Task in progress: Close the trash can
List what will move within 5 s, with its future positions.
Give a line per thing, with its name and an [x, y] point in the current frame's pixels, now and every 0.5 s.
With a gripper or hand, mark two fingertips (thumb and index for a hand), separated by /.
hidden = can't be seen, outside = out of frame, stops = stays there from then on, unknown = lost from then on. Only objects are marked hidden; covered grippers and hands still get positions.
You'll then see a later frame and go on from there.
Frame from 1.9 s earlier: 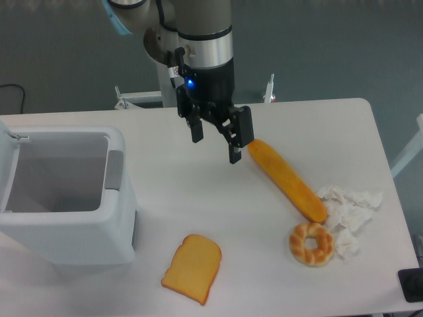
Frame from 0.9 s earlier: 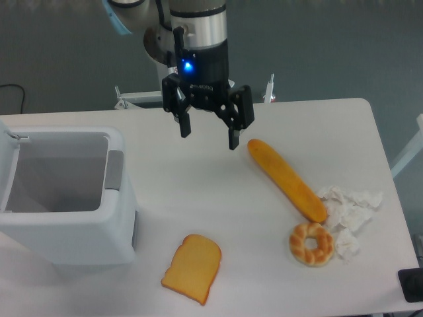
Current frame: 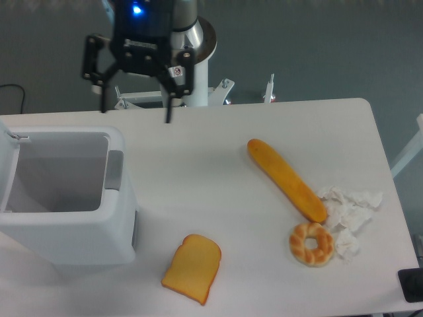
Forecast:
white trash can lid: [4, 158] [4, 158] [4, 158] [4, 158] [4, 158] [4, 158] [4, 156] [12, 156] [25, 160] [38, 163] [42, 166]
gripper: [160, 121]/[101, 110] [82, 116]/[24, 96] outside outside outside outside outside outside outside [48, 161]/outside [73, 167]/[22, 145]

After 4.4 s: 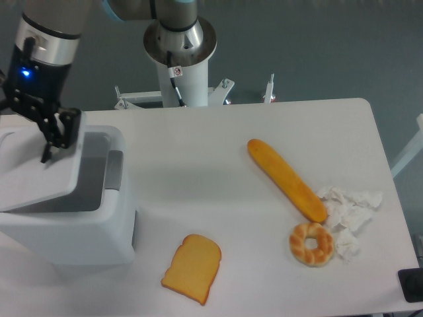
white trash can lid: [37, 163] [42, 166] [46, 168] [49, 170] stops
gripper: [43, 159]/outside [73, 167]/[22, 145] [76, 169]/[25, 148] [80, 176]/[30, 155] [83, 178]/[34, 157] [90, 180]/[42, 159] [92, 180]/[43, 159] [94, 177]/[46, 157] [96, 174]/[47, 154] [168, 147]/[116, 136] [247, 110]/[204, 110]

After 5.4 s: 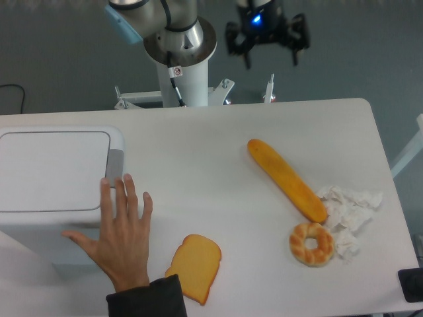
white trash can: [65, 195] [65, 195] [65, 195] [77, 192] [98, 187] [138, 172] [145, 166] [110, 184] [79, 195] [66, 195] [65, 196]
white trash can lid: [51, 172] [51, 172] [25, 157] [69, 144] [186, 142] [257, 183] [261, 186] [163, 155] [43, 143] [6, 154] [25, 164]
human hand: [63, 233]/[104, 180] [64, 212]/[107, 171] [50, 206]/[95, 167] [72, 214]/[113, 182] [130, 220]/[166, 209] [194, 220]/[207, 227] [204, 220]/[213, 229] [137, 229]/[161, 221] [72, 233]/[92, 209] [26, 242]/[30, 216] [20, 240]/[31, 203]
gripper: [291, 61]/[248, 66] outside outside outside outside stops

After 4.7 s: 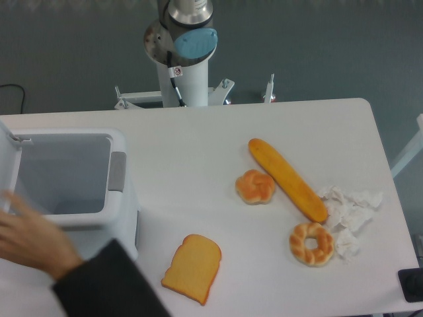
white trash can lid: [4, 158] [42, 169] [51, 173] stops
slice of toast: [193, 269] [193, 269] [193, 269] [197, 266] [204, 252] [210, 238] stops
human hand: [0, 251]/[0, 225] [36, 231]/[56, 186] [51, 229]/[78, 183] [155, 256]/[179, 221] [169, 272]/[184, 245] [153, 281]/[162, 259] outside outside outside outside outside

